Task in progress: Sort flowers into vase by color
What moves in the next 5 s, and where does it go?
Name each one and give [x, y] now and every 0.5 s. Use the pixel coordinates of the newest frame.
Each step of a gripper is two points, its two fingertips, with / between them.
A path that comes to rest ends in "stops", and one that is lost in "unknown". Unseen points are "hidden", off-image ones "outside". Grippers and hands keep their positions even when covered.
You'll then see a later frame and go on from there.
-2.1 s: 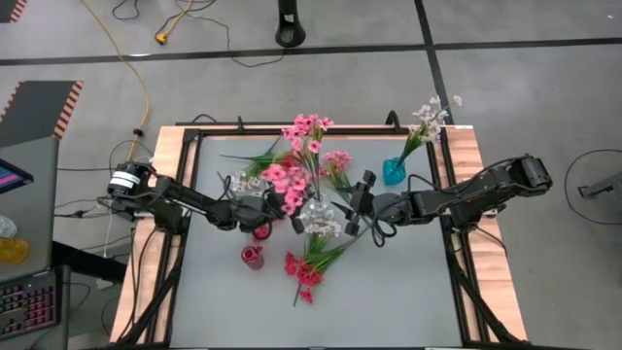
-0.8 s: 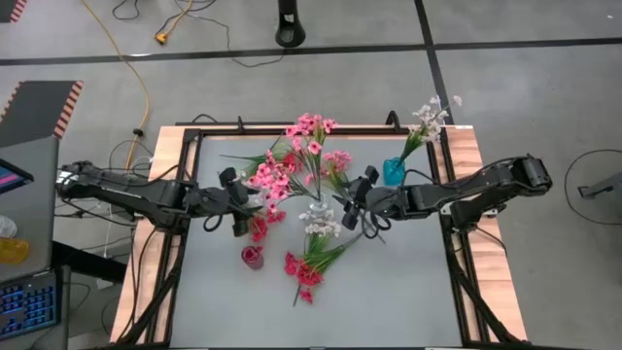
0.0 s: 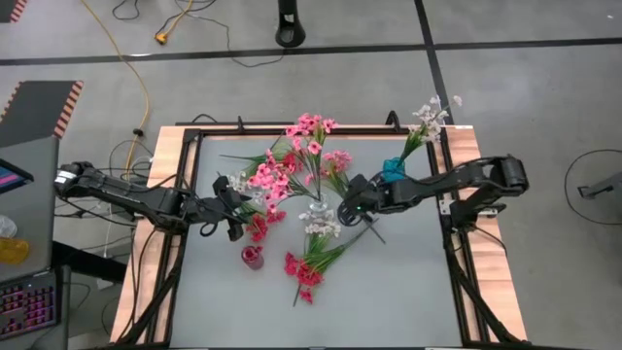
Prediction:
pink flower bunch: [343, 181] [343, 181] [338, 183] [337, 183] [342, 169] [352, 151] [366, 139] [381, 129] [389, 120] [377, 133] [361, 151]
robot's right gripper: [345, 200]/[354, 193] [344, 202]/[353, 195] [345, 204]/[348, 201] [347, 201]/[348, 201] [350, 188]/[351, 187] [359, 174]/[360, 174] [367, 168]/[368, 168] [384, 153]/[385, 152] [393, 144]/[394, 143] [375, 155]/[377, 154] [342, 172]/[343, 171]

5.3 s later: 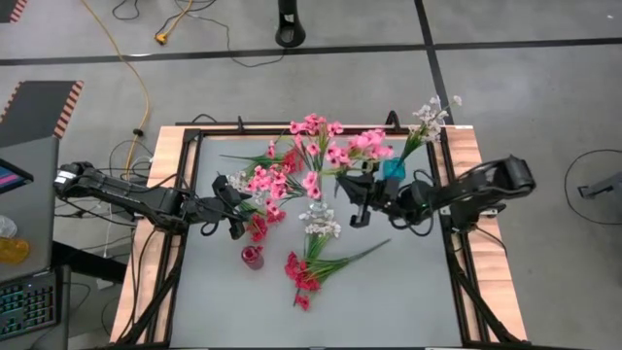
pink flower bunch: [277, 185] [277, 185] [277, 185] [277, 185] [278, 183] [278, 179] [280, 175] [283, 171] stops
pink flower bunch: [351, 161] [332, 164] [313, 166] [304, 168] [304, 166] [305, 164] [309, 162] [316, 158] stops
robot's left gripper: [251, 197]/[256, 208] [251, 196]/[256, 208] [251, 196]/[256, 208] [251, 196]/[256, 208] [251, 196]/[256, 208] [251, 197]/[256, 208] [251, 197]/[256, 208] [251, 197]/[256, 208] [249, 186]/[255, 197] [246, 169]/[251, 179] [253, 150]/[257, 160]
robot's right gripper: [339, 177]/[339, 175] [316, 180]/[316, 178] [307, 180]/[308, 179] [305, 182]/[306, 180] [304, 184]/[304, 181] [306, 177]/[307, 174] [310, 180]/[315, 170] [327, 184]/[334, 170] [334, 204]/[338, 189] [334, 209]/[338, 194] [334, 209]/[338, 194]

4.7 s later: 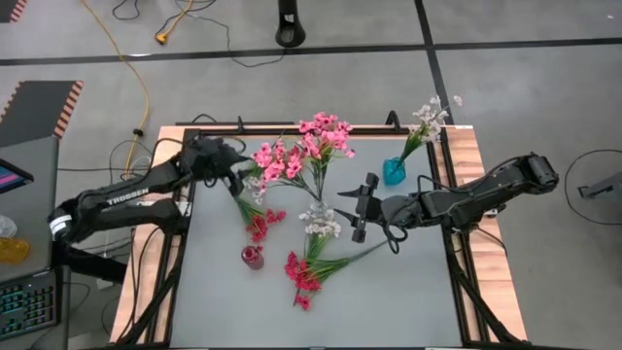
red flower bunch: [272, 160] [272, 160] [272, 160] [272, 158] [269, 151] [254, 131] [239, 111] [223, 124] [207, 137] [215, 155] [229, 176]
robot's left gripper: [248, 159]/[253, 169] [256, 148]/[261, 157] [259, 153]/[261, 162] [259, 156]/[261, 161] [259, 157]/[259, 158] [249, 142]/[250, 142] [229, 130]/[229, 130] [207, 144]/[207, 144] [214, 164]/[214, 164] [226, 182]/[226, 182] [239, 204]/[239, 204]

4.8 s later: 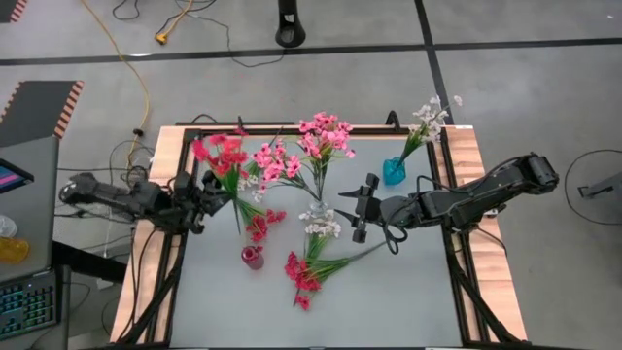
red flower bunch: [224, 169] [237, 187] [245, 203] [251, 216] [257, 226] [249, 231] [246, 231] [252, 234] stops
robot's left gripper: [235, 195]/[235, 195] [246, 216]/[246, 216] [250, 225]/[250, 225] [254, 239]/[254, 239] [255, 240]/[254, 241] [254, 235]/[253, 248] [245, 232]/[243, 245] [238, 225]/[235, 238] stops
robot's right gripper: [335, 210]/[339, 195] [335, 210]/[339, 195] [335, 210]/[339, 195] [335, 210]/[339, 195] [335, 210]/[339, 195] [335, 210]/[339, 195] [334, 222]/[335, 206] [336, 239]/[336, 223] [330, 261]/[329, 247] [334, 269]/[332, 256] [343, 271]/[342, 258]

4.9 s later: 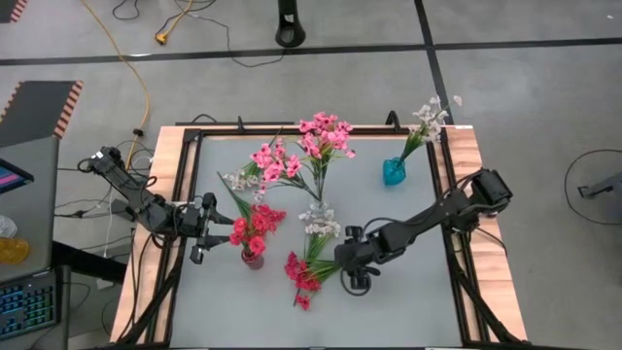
red flower bunch: [320, 270] [320, 270] [317, 275] [305, 275] [282, 282] [267, 287] [279, 280] [284, 269] [271, 262] [264, 264] [257, 266]
robot's left gripper: [237, 225]/[234, 238] [237, 225]/[235, 238] [237, 225]/[235, 238] [236, 235]/[231, 247] [235, 239]/[230, 251] [234, 241]/[229, 254] [234, 240]/[229, 253] [234, 241]/[228, 255] [239, 248]/[233, 261] stops
robot's right gripper: [343, 272]/[342, 259] [343, 270]/[342, 261] [343, 271]/[343, 269] [336, 271]/[335, 269] [314, 273]/[314, 271] [282, 286]/[281, 283] [289, 271]/[288, 268] [280, 257]/[280, 254] [265, 260]/[265, 256] [253, 262]/[253, 259] [252, 261]/[251, 258]

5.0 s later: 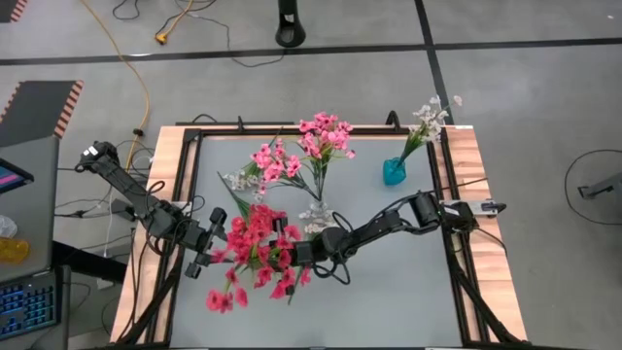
red flower bunch: [257, 266] [249, 269] [242, 271] [236, 272] [232, 265] [236, 266] [253, 275] [265, 279] [261, 279] [254, 275] [248, 271]
robot's right gripper: [252, 261]/[251, 258] [248, 263]/[248, 260] [244, 267]/[244, 264] [241, 267]/[241, 263] [241, 263]/[240, 258] [241, 269]/[240, 254] [242, 267]/[243, 251] [243, 267]/[243, 254] [243, 259]/[243, 259] [245, 260]/[246, 259] [245, 265]/[247, 254]

